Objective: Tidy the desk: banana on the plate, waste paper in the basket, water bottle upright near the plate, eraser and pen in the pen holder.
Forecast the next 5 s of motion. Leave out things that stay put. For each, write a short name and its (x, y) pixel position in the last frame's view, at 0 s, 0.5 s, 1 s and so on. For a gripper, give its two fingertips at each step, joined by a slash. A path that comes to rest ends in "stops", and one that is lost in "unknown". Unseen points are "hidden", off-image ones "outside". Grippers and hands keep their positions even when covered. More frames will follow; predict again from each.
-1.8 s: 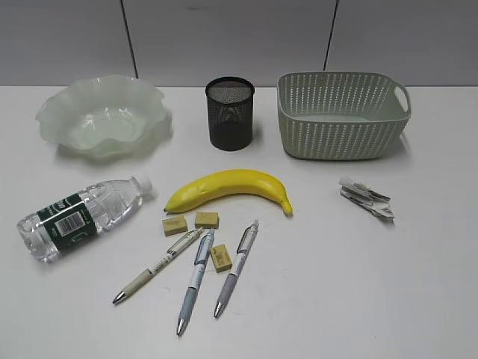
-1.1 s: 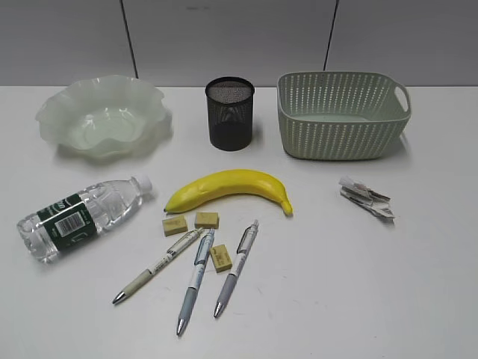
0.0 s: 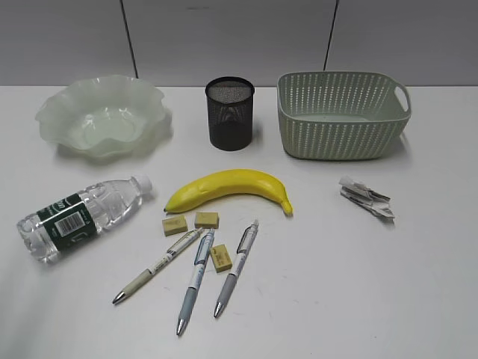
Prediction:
yellow banana: (229, 188) (229, 188) (229, 188) (229, 188) (229, 188) (240, 167) (237, 130) (180, 122) (123, 115) (100, 114) (99, 117)
robot's left gripper: outside (10, 13)/(38, 22) (144, 78)/(177, 101) (189, 138)/(212, 160) (200, 169)/(221, 192) (210, 180)/(221, 193) (225, 66)/(238, 79) (59, 14)/(79, 21) (73, 103)/(89, 106) (49, 88)/(81, 95) outside

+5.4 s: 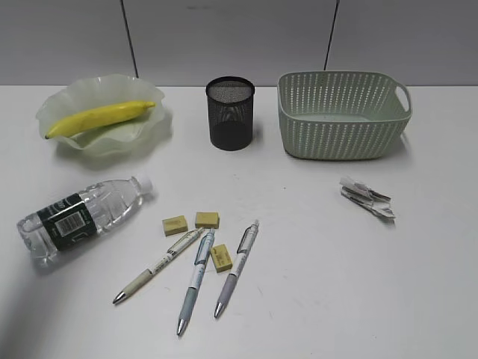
crumpled waste paper: (367, 199) (367, 199) (367, 199) (367, 199) (367, 199) (365, 199) (363, 199) (372, 57) hidden hidden hidden
robot's right gripper: outside outside outside outside (397, 176)/(429, 162) (362, 199)/(388, 187) (369, 208)/(373, 206) (381, 69)/(381, 69) (334, 86)/(345, 82) (351, 76)/(389, 68) (466, 138)/outside

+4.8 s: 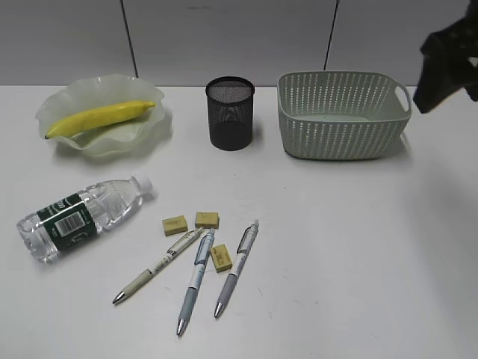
clear water bottle with green label: (82, 217) (82, 217) (82, 217) (82, 217) (82, 217) (82, 217) (81, 218) (74, 202) (60, 171) (45, 149) (64, 134)
robot's left gripper: outside outside outside outside (71, 146)/(99, 165) (101, 177)/(123, 198) (106, 193)/(129, 215) (102, 204)/(121, 222) (93, 142)/(120, 157) (30, 116)/(68, 120) (60, 99)/(96, 102)
robot's right gripper: (423, 102)/(469, 93) outside outside stops

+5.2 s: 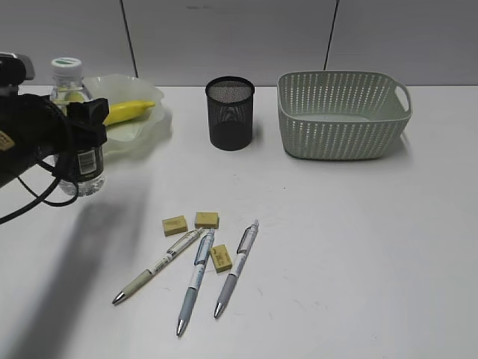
clear water bottle with green label: (76, 129) (93, 160) (98, 160) stops
robot's left gripper: (70, 102)/(104, 105) (87, 130)/(118, 132) (93, 130)/(127, 134) (55, 57)/(95, 59) outside/(15, 108) outside stops
robot's right gripper: outside outside outside outside outside outside outside (459, 158)/outside (324, 183)/(353, 183) (239, 213)/(266, 216) (231, 244)/(264, 248)

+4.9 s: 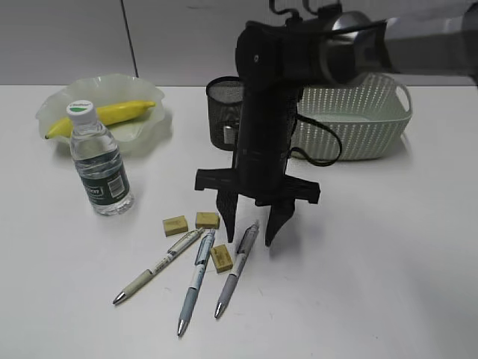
pen with grey grip: (237, 268) (237, 268) (249, 271) (242, 126) (230, 39) (228, 53) (224, 93) (227, 113) stops
robot's right gripper: (231, 235)/(264, 239) (230, 252)/(258, 256) (246, 254)/(256, 255) (236, 120)/(246, 120) outside (224, 40)/(231, 39) (213, 50)/(237, 45) (258, 41)/(290, 31) (291, 21)/(318, 14) outside outside

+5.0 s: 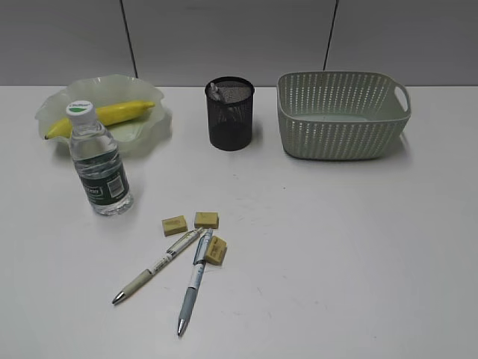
pen with beige grip: (158, 266) (158, 266) (158, 266) (158, 266) (158, 266) (157, 263) (159, 232) (185, 153) (184, 46) (218, 47) (227, 47)
small tan eraser: (175, 225) (175, 225) (175, 225) (175, 225) (175, 225) (172, 224) (163, 219) stops
small tan eraser: (207, 220) (207, 220) (207, 220) (207, 220) (207, 220) (208, 220) (217, 219) (227, 219) stops
robot's left gripper: outside outside outside (72, 227)/(97, 244) (145, 222)/(164, 243) (151, 242)/(168, 264) (160, 251)/(164, 255) (188, 153)/(193, 156) (188, 32)/(194, 32) (224, 34)/(230, 34) (226, 42)/(231, 42)

